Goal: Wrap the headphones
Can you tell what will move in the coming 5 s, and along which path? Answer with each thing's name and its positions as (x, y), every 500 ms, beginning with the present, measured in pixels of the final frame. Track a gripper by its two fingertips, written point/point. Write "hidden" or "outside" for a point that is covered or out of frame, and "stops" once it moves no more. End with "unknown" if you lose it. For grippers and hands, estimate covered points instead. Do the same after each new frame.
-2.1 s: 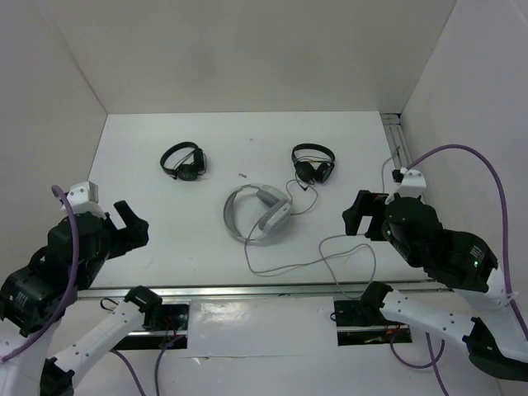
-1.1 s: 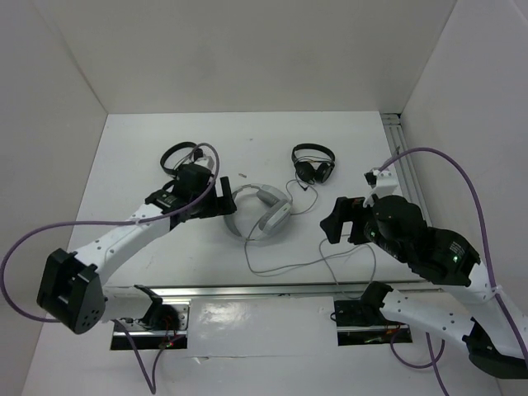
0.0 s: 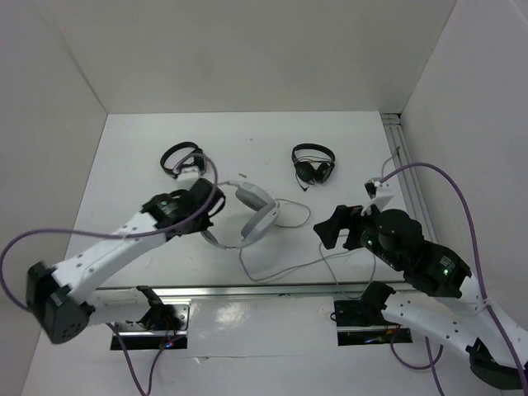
white headphones with grey cable: (240, 215) (215, 192) (204, 182) (201, 184) (193, 187) (202, 192) (224, 179) (232, 159) (212, 144) (208, 149) (218, 178)
robot's left gripper: (199, 221)/(201, 220) (144, 176)/(147, 176) (155, 182)/(158, 182) (154, 184)/(156, 184) (142, 189)/(144, 189) (155, 194)/(158, 194) (190, 190)/(192, 190) (201, 175)/(202, 174) (177, 169)/(179, 167) (166, 174)/(168, 172) (173, 187)/(175, 187)
robot's right gripper: (314, 224)/(341, 220) (272, 218)/(293, 205) (256, 215)/(262, 207) (263, 201)/(263, 200) (275, 188)/(275, 188) (269, 182)/(269, 182) (242, 189)/(246, 187) (218, 202)/(218, 202) (208, 243)/(208, 243) (213, 240)/(213, 240) (235, 220)/(235, 220)

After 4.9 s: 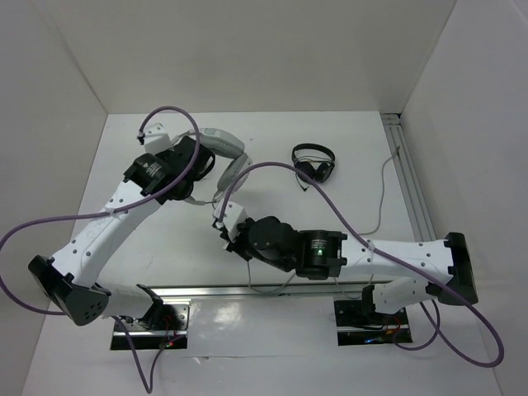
white headphones with grey cable: (211, 167) (236, 206) (242, 222) (249, 227) (243, 215) (248, 170) (208, 110) (207, 164) (236, 222) (238, 232) (214, 164)
robot's left gripper: (166, 181)/(168, 180) (194, 206)/(196, 206) (200, 213)/(202, 213) (211, 212)/(213, 213) (202, 192)/(205, 193) (201, 157)/(203, 157) (157, 121)/(160, 120) (160, 166)/(162, 166) (197, 208)/(199, 209) (200, 215)/(202, 216) (161, 169)/(163, 169)
robot's right gripper: (223, 232)/(223, 232) (253, 204)/(255, 202) (278, 147)/(283, 145) (274, 140)/(274, 140) (244, 167)/(245, 166) (209, 203)/(214, 197) (221, 246)/(221, 246) (214, 264)/(214, 264) (276, 170)/(276, 170) (301, 133)/(301, 133) (248, 195)/(248, 195)

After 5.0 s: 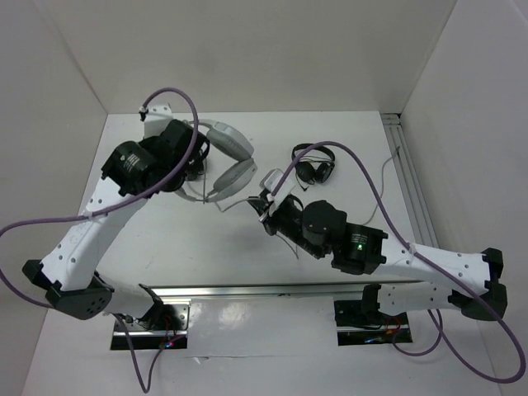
white headphones with grey cable: (213, 161) (204, 153) (200, 162) (222, 208) (247, 227) (244, 216) (239, 211) (221, 147) (205, 121) (219, 185) (246, 205)
robot's left gripper: (160, 166)/(163, 166) (159, 159)/(161, 158) (156, 174)/(158, 174) (183, 200)/(185, 200) (205, 214)/(207, 215) (200, 201)/(203, 202) (196, 195)/(198, 196) (182, 146)/(185, 146) (156, 132)/(158, 131) (174, 185)/(176, 185) (209, 202)/(211, 203)
robot's right gripper: (247, 197)/(247, 197) (244, 214)/(244, 214) (243, 213)/(243, 213) (263, 184)/(263, 184) (281, 144)/(281, 144) (264, 151)/(264, 151) (241, 169)/(241, 169) (216, 228)/(217, 227) (211, 281)/(211, 281) (233, 203)/(233, 203) (287, 119)/(287, 119)

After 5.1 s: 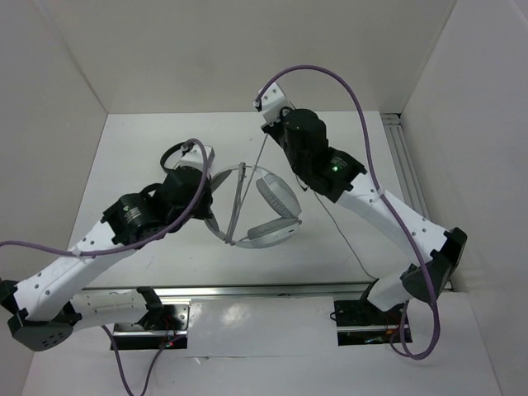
white headphones with grey cable: (252, 206) (232, 214) (221, 163) (196, 117) (189, 160) (217, 205) (248, 225) (238, 222) (239, 206) (238, 200) (235, 196)
robot's left gripper: (209, 199)/(211, 200) (187, 193)/(189, 194) (188, 145)/(190, 145) (147, 122)/(149, 122) (147, 170)/(149, 170) (187, 206)/(189, 206) (217, 214)/(219, 214) (197, 198)/(200, 199) (200, 176)/(202, 178) (196, 173)/(199, 174) (192, 173)/(194, 173)
robot's right gripper: (286, 114)/(286, 114) (264, 132)/(266, 131) (211, 208)/(213, 206) (220, 250)/(220, 250) (212, 252)/(212, 252) (251, 167)/(251, 167) (280, 135)/(280, 135) (255, 161)/(255, 161) (222, 208)/(223, 205) (219, 214)/(221, 208) (216, 218)/(218, 213)

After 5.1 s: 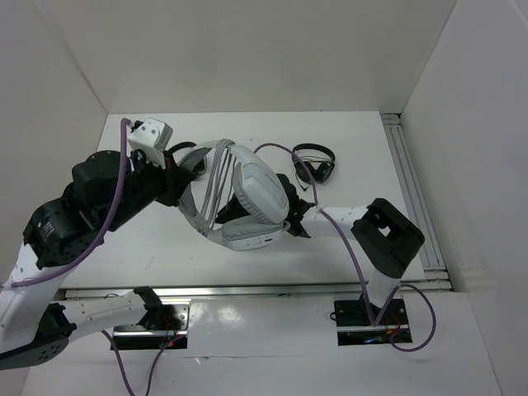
white headphones with grey cable: (235, 196) (226, 186) (214, 171) (218, 180) (237, 218) (250, 250) (248, 261) (249, 266) (272, 250) (311, 222) (324, 223)
robot's left gripper: (190, 171)/(193, 172) (180, 168)/(183, 169) (163, 169)/(166, 169) (165, 187)/(168, 187) (196, 207)/(199, 207) (223, 234)/(224, 235) (221, 243)/(223, 244) (220, 241)/(222, 242) (232, 229)/(234, 230) (286, 204)/(287, 205) (289, 211)/(296, 212)
robot's right gripper: (215, 220)/(218, 214) (218, 219)/(219, 217) (204, 255)/(205, 254) (201, 269)/(202, 267) (225, 258)/(226, 256) (237, 249)/(238, 246) (243, 245)/(248, 233) (250, 234)/(265, 209) (261, 218)/(287, 192) (303, 183)/(339, 173) (303, 191)/(338, 181)

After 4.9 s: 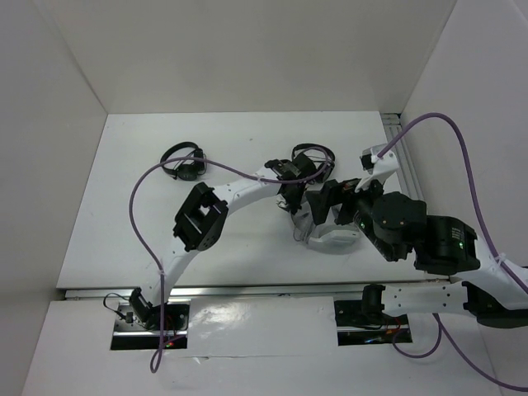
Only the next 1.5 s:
robot's left gripper: (290, 211)/(294, 212) (272, 201)/(299, 205) (213, 193)/(244, 198) (135, 228)/(166, 230)
robot's right gripper: (304, 190)/(339, 180) (296, 196)/(330, 185) (310, 199)/(342, 189) (333, 214)/(364, 205)

